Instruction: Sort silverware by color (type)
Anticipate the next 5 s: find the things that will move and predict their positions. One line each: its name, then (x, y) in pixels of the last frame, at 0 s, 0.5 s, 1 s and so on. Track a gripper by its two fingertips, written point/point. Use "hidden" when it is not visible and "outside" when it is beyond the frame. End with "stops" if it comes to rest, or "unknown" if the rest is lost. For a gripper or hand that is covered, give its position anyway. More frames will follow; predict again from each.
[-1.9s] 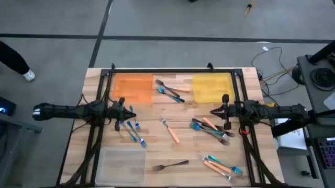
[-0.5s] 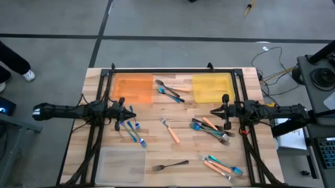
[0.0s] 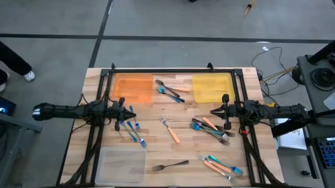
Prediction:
robot's right gripper: (208, 114)/(208, 114) (208, 114)/(208, 114) (209, 107)/(209, 106) (209, 103)/(209, 103) (209, 103)/(209, 103) (209, 96)/(210, 94) (213, 99)/(216, 95) (209, 110)/(212, 107) (208, 116)/(211, 112) (208, 121)/(211, 116) (207, 123)/(210, 118)

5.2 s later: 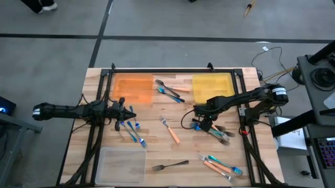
peach-handled fork: (216, 129) (216, 129) (217, 128) (214, 114) (210, 92) (210, 87) stops
robot's right gripper: (207, 123)/(210, 119) (206, 124)/(208, 120) (207, 124)/(208, 122) (202, 113)/(203, 112) (198, 85)/(199, 83) (206, 79)/(207, 77) (206, 79)/(208, 76) (186, 90)/(188, 87) (177, 89)/(179, 87) (173, 91)/(175, 89) (174, 89)/(176, 87)

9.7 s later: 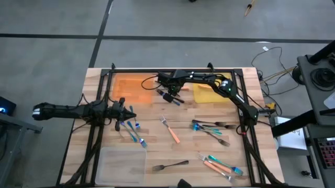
black fork: (168, 89) (166, 85) (150, 72) (137, 72) (135, 82) (136, 88) stops
peach-handled fork: (175, 88) (175, 88) (175, 88) (175, 88) (175, 88) (175, 88) (175, 88) (175, 88) (177, 87) (178, 86) (186, 86)
robot's right gripper: (174, 93)/(175, 92) (173, 91)/(173, 91) (158, 76)/(158, 75) (141, 79)/(141, 79) (141, 86)/(141, 86) (151, 86)/(153, 84) (178, 85)/(179, 83) (183, 88)/(185, 86) (180, 88)/(182, 85) (182, 90)/(183, 87) (180, 87)/(181, 86)

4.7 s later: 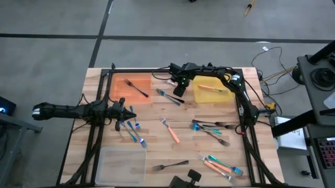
peach-handled fork: (179, 86) (190, 85) (201, 85) (212, 85) (211, 89) (210, 92) stops
robot's right gripper: (181, 89)/(182, 88) (179, 82)/(180, 81) (199, 79)/(200, 78) (216, 88)/(216, 87) (218, 90)/(220, 87) (200, 93)/(202, 90) (184, 101)/(185, 98) (177, 100)/(178, 96) (172, 94)/(174, 91) stops

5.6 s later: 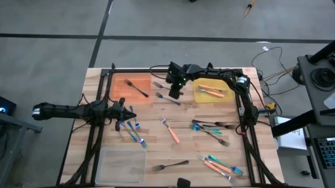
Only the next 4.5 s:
black fork: (168, 89) (167, 88) (160, 84) (147, 80) (137, 83) (133, 87) (134, 92) stops
robot's left gripper: (136, 116)/(136, 116) (136, 114)/(136, 114) (126, 103)/(126, 103) (130, 106)/(130, 106) (131, 106)/(131, 106) (132, 107)/(132, 107) (132, 107)/(132, 107) (133, 107)/(133, 107) (137, 104)/(137, 104) (139, 103)/(139, 106)
robot's right gripper: (171, 90)/(171, 90) (170, 89)/(170, 89) (163, 86)/(163, 86) (145, 76)/(145, 76) (134, 81)/(134, 81) (138, 87)/(138, 87) (137, 88)/(137, 86) (138, 85)/(139, 82) (156, 83)/(157, 80) (171, 93)/(172, 89)

